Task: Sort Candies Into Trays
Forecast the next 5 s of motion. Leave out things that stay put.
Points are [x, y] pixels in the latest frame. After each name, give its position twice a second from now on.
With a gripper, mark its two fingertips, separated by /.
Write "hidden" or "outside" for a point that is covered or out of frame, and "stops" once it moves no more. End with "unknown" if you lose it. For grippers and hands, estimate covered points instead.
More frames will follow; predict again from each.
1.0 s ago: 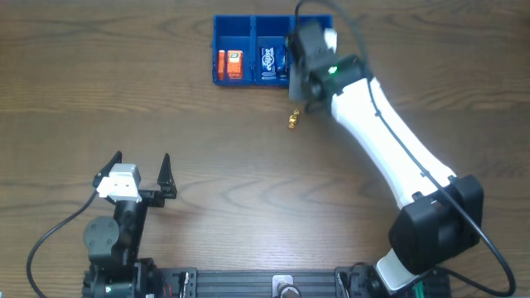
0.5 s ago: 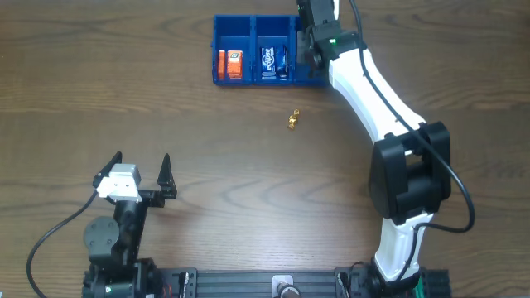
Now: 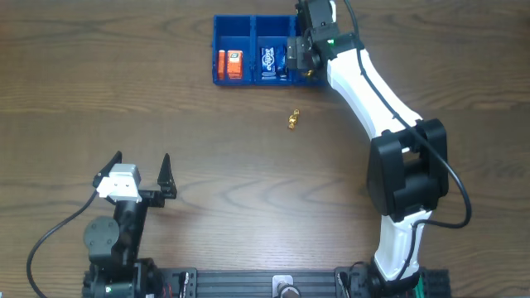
gold-wrapped candy: [293, 119] [293, 119] [293, 119] [293, 119] [293, 119] [294, 119] hidden hidden hidden [312, 70] [312, 70]
robot's right gripper: [300, 45]/[339, 44] [283, 88]/[322, 87] [273, 113]/[310, 114] [280, 115]/[315, 118] [282, 113]/[311, 117] [289, 115]/[302, 116] [292, 115]/[298, 116] [329, 20]/[337, 22] [319, 44]/[329, 45] [305, 48]/[345, 51] [377, 54]/[431, 62]

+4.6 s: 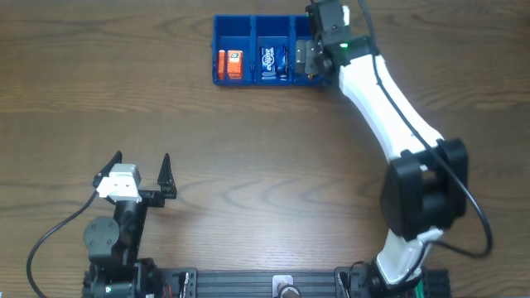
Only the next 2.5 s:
robot's right gripper: [309, 49]/[350, 51] [378, 78]/[431, 86] [385, 132]/[431, 140] [376, 143]/[422, 147] [371, 148]/[416, 150] [370, 148]/[416, 150]

